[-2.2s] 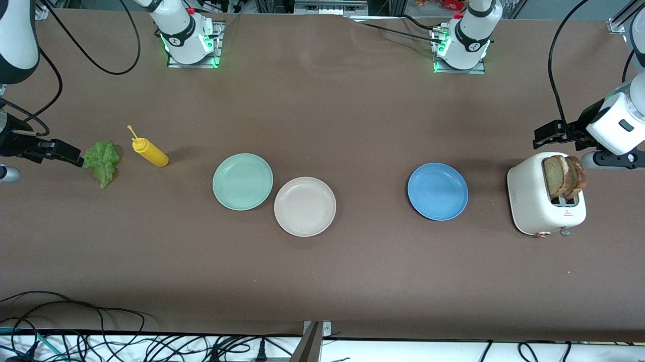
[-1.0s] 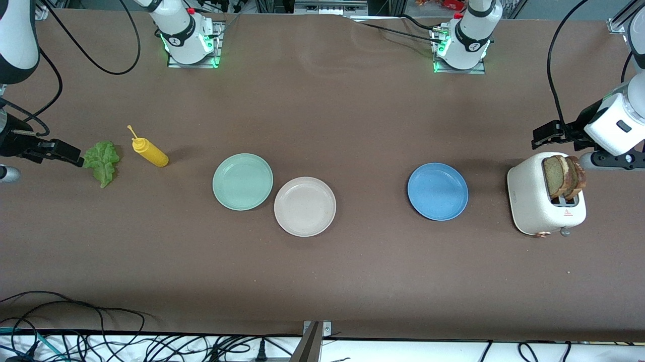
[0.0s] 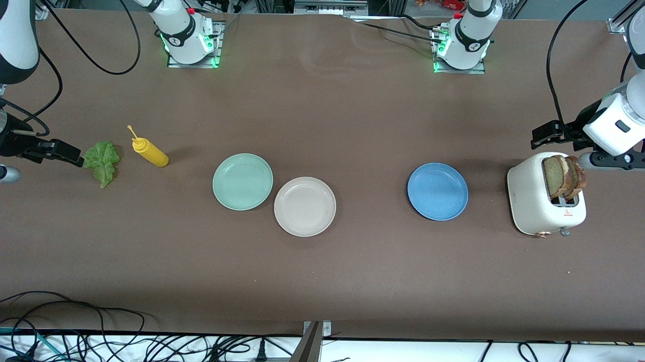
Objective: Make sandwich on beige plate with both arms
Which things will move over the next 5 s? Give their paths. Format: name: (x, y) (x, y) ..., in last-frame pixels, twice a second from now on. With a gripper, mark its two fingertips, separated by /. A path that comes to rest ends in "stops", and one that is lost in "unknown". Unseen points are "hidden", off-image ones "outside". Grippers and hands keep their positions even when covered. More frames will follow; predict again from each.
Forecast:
robot's left gripper: (533, 145)/(572, 147) (533, 145)/(572, 147) (533, 145)/(572, 147) (532, 145)/(571, 147) (532, 145)/(571, 147) (532, 145)/(571, 147) (531, 145)/(570, 147) (529, 150)/(567, 151) (529, 162)/(564, 162) (548, 172)/(582, 169) (545, 181)/(578, 177)

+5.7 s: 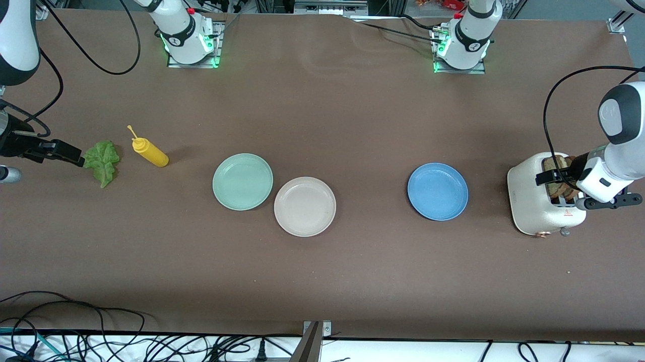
bread slice: (553, 177) (553, 177) (553, 177) (556, 176) (561, 174) (551, 171) (479, 170) (396, 163) (339, 177) (306, 190) (302, 196)
robot's left gripper: (538, 182)/(569, 178) (544, 178)/(570, 176) (555, 175)/(559, 175) (556, 173)/(560, 173) (574, 167)/(578, 167) (564, 167)/(567, 167) (489, 167)/(492, 167) (402, 163)/(404, 163) (339, 179)/(341, 179) (312, 188)/(314, 188) (310, 195)/(311, 195)
robot's right gripper: (43, 159)/(80, 163) (43, 159)/(80, 163) (43, 159)/(80, 163) (43, 159)/(80, 163) (43, 159)/(80, 163) (43, 159)/(80, 163) (43, 159)/(80, 163) (43, 159)/(80, 163) (43, 159)/(80, 163) (38, 159)/(72, 165) (52, 169)/(83, 173)

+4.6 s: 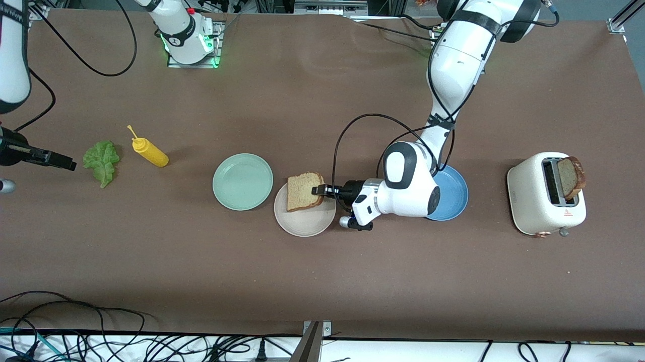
green lettuce leaf: (101, 163) (101, 163) (101, 163) (101, 163) (100, 161) (99, 159) (104, 157) (113, 155) (158, 157) (236, 181) (287, 196)
robot's left gripper: (312, 190)/(314, 190) (310, 195)/(312, 196) (311, 201)/(323, 204) (346, 207)/(365, 210) (439, 213)/(466, 211) (502, 204)/(536, 200) (551, 202)/(587, 193) (568, 196)/(603, 187) (567, 186)/(601, 180) (570, 188)/(603, 184) (563, 183)/(594, 179)
robot's right gripper: (38, 160)/(72, 166) (57, 171)/(87, 175) (79, 164)/(107, 164) (92, 164)/(117, 161) (101, 162)/(116, 161) (106, 162)/(110, 162) (80, 163)/(83, 163) (81, 160)/(85, 160) (159, 168)/(162, 170) (228, 193)/(229, 196) (282, 205)/(283, 208)

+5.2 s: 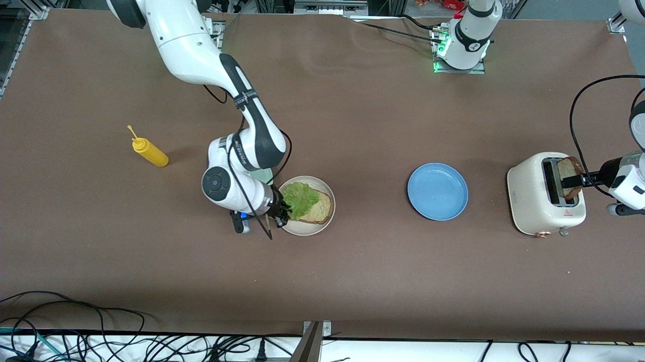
robot's left gripper: (563, 184)/(594, 180) (562, 186)/(593, 182) (548, 183)/(578, 180) (548, 183)/(578, 180) (547, 179)/(577, 176) (549, 179)/(579, 176) (560, 182)/(592, 178) (557, 181)/(588, 177) stops
robot's right gripper: (288, 209)/(289, 212) (298, 210)/(299, 212) (298, 207)/(300, 215) (284, 194)/(292, 220) (211, 178)/(228, 203) (118, 162)/(149, 172) (63, 160)/(90, 149) (87, 168)/(99, 142) (107, 170)/(115, 143) (124, 173)/(130, 147) (145, 166)/(149, 141)

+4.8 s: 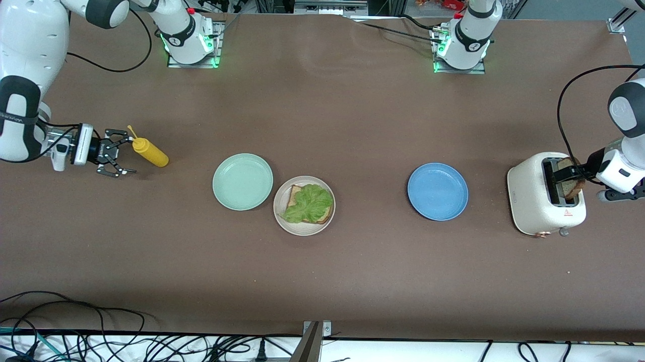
bread slice: (569, 178) (569, 178) (569, 178) (569, 178) (569, 178) (569, 178) (569, 178) (569, 178) (574, 177) (539, 175) (483, 173)
yellow mustard bottle: (149, 151) (149, 151) (149, 151) (150, 152) (172, 170) (193, 189) (224, 192) (239, 197) (246, 202) (225, 198) (190, 191)
robot's left gripper: (555, 181)/(585, 177) (555, 181)/(585, 177) (554, 181)/(585, 177) (554, 181)/(585, 177) (554, 181)/(584, 177) (555, 181)/(585, 177) (555, 181)/(584, 177) (558, 179)/(573, 177) (566, 176)/(570, 175) (591, 170)/(594, 170) (542, 175)/(545, 175)
robot's right gripper: (137, 170)/(141, 144) (146, 161)/(150, 136) (155, 165)/(158, 141) (162, 164)/(164, 154) (173, 188)/(174, 181) (193, 199)/(194, 195) (224, 197)/(225, 193) (231, 199)/(232, 196) (236, 207)/(237, 204) (237, 208)/(237, 205) (205, 203)/(206, 200)

